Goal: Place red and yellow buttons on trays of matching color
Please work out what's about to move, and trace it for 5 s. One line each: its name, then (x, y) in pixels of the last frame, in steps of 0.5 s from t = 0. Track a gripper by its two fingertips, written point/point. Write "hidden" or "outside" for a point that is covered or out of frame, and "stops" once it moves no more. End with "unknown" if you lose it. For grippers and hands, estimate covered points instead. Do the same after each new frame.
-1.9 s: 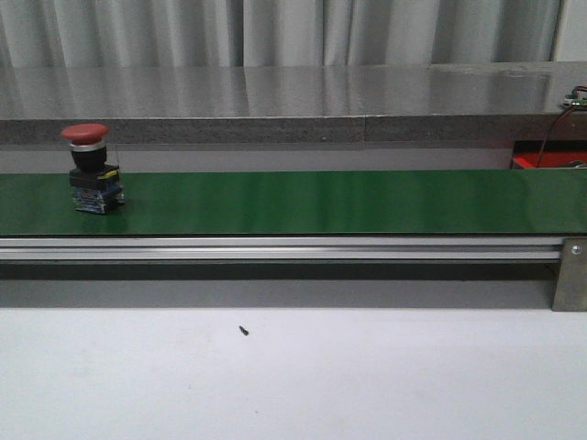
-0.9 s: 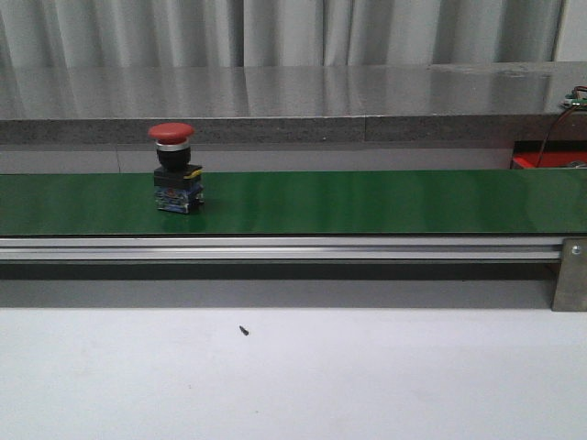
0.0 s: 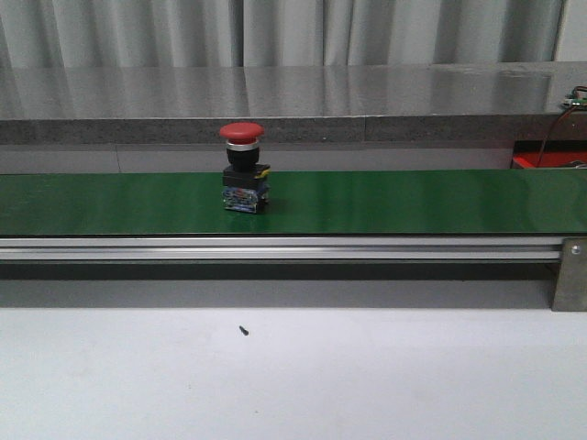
red mushroom button: (245, 168) (284, 167) (322, 166) (359, 166) (397, 166) (436, 166) (476, 165) (516, 165) (555, 164) (583, 163) hidden
red mushroom button: hidden hidden hidden hidden hidden (4, 167) (20, 165) (50, 164) (83, 163) (118, 163) (155, 163)
robot's right gripper: outside outside outside outside outside outside outside outside outside (558, 143)/outside (583, 94)/outside

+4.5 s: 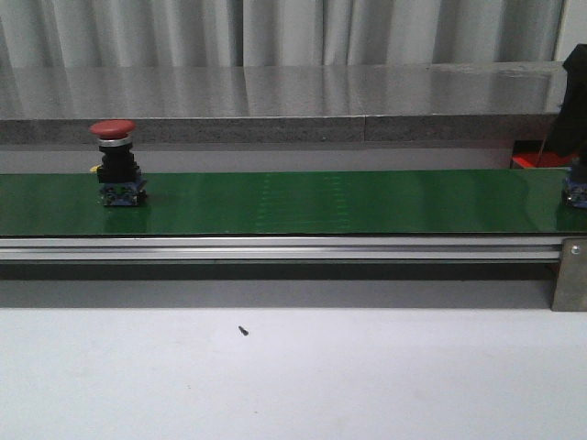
red mushroom button: (118, 163) (155, 163) (193, 162) (231, 162) (268, 162) (306, 162) (345, 161) (385, 161) (423, 160) (455, 160) hidden
robot's right gripper: (558, 143)/outside (583, 94)/outside outside outside outside outside (499, 57)/(534, 61) (404, 100)/(437, 99) (389, 135)/(421, 131) (411, 149)/(434, 143) (544, 54)/(569, 54)

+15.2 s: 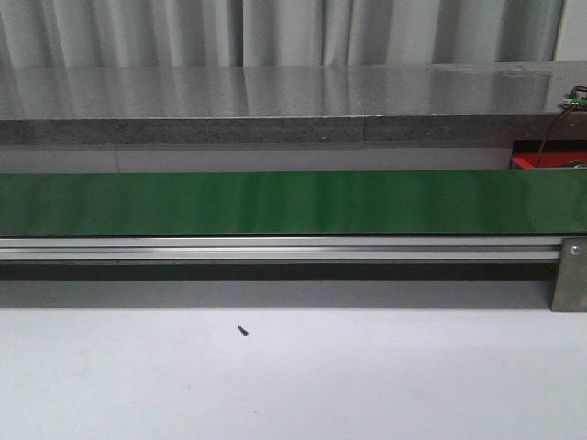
yellow mushroom button: hidden (2, 172) (27, 170) (64, 169) (104, 169) (144, 169) (184, 168) (223, 168) (260, 168) (297, 167) (334, 167)

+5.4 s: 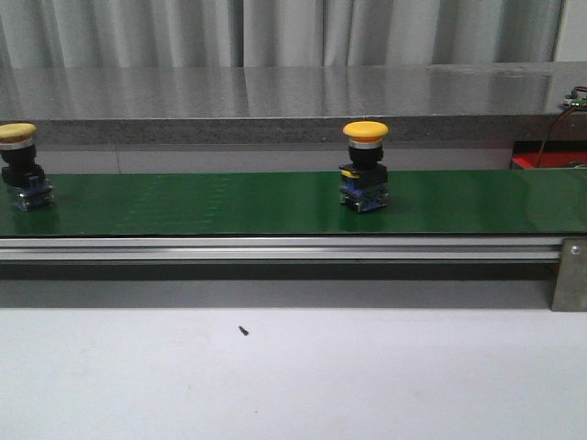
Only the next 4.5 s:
yellow mushroom button: (365, 167) (404, 166) (444, 166) (481, 165) hidden hidden hidden hidden hidden hidden
yellow mushroom button: (24, 167) (59, 167) (95, 166) (130, 166) (166, 166) (204, 165) (241, 165) (279, 165) (316, 164) (354, 164)
robot's right gripper: outside outside outside (492, 113)/(536, 117) (481, 159)/(509, 159) outside outside outside outside outside

